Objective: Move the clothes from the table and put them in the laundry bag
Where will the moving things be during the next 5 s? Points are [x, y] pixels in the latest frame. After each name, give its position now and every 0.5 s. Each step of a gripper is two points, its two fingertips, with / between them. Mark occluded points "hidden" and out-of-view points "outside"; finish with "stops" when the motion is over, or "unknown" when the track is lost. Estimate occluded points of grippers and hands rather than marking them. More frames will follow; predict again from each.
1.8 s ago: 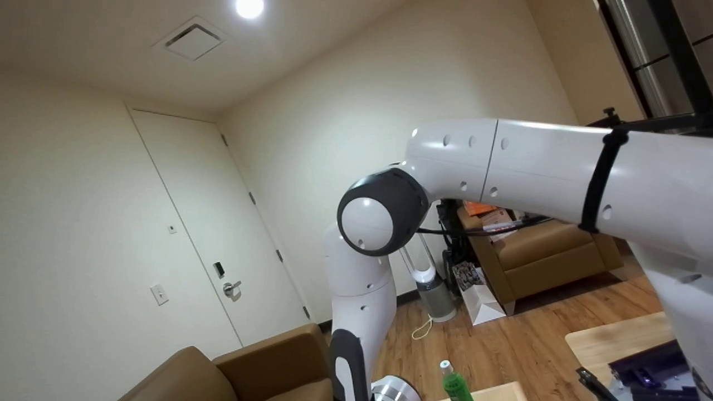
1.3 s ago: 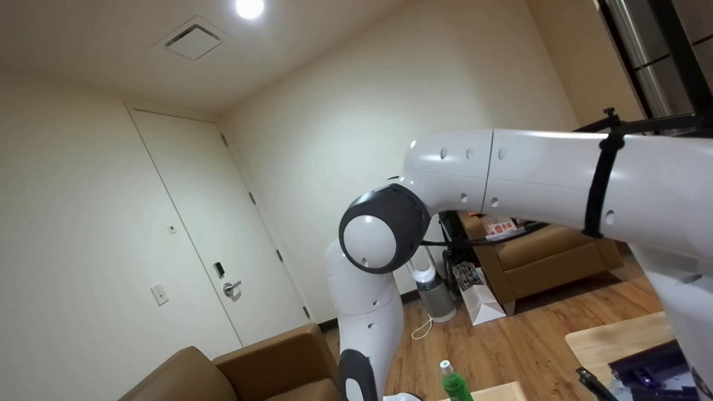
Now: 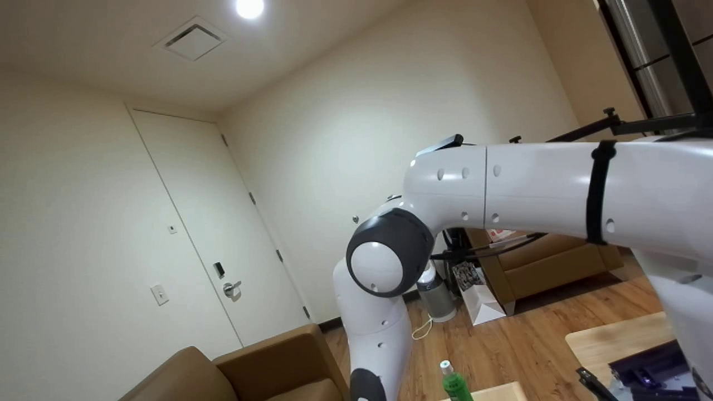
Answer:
grey and white plaid shirt: hidden hidden hidden hidden hidden hidden [385, 394] [359, 382] [332, 371] [298, 364] [261, 358]
gripper: outside outside outside outside outside outside outside outside [357, 386]/[352, 395] [343, 359]/[338, 367] [291, 339]/[286, 349]

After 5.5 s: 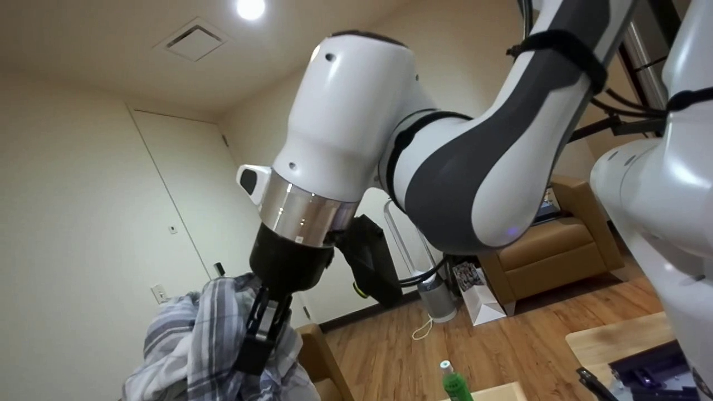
grey and white plaid shirt: [221, 352] [222, 367] [222, 382] hidden hidden [283, 391] hidden hidden hidden hidden hidden
gripper: [252, 352]/[247, 367] [240, 352]/[234, 369] outside outside outside outside outside [326, 374]/outside [325, 347]/[308, 392] [373, 387]/outside outside

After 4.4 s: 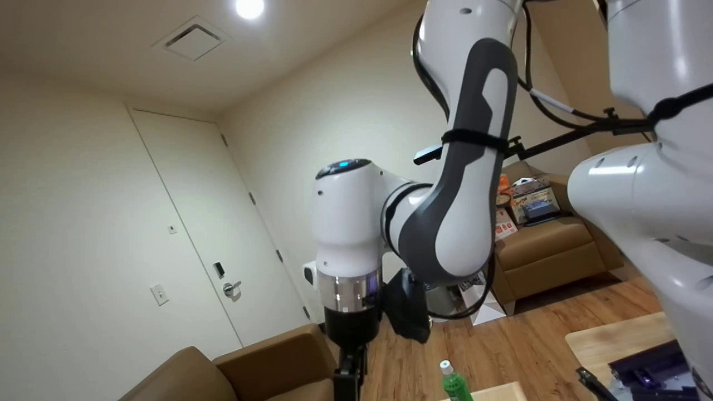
gripper: [362, 375]/outside outside outside outside outside outside outside outside outside outside outside

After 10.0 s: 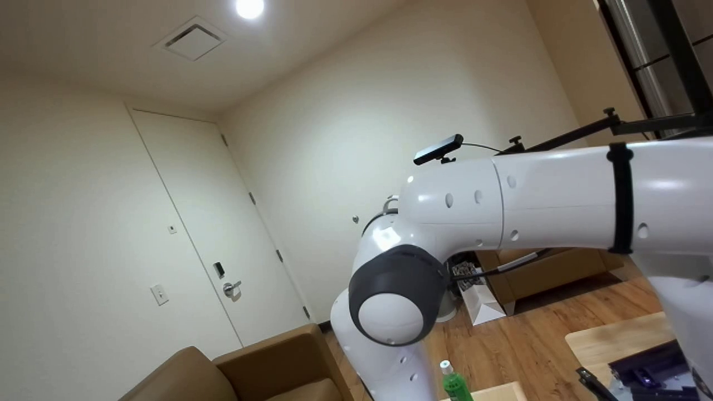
gripper: outside outside outside outside outside outside outside [332, 399]/outside outside outside outside

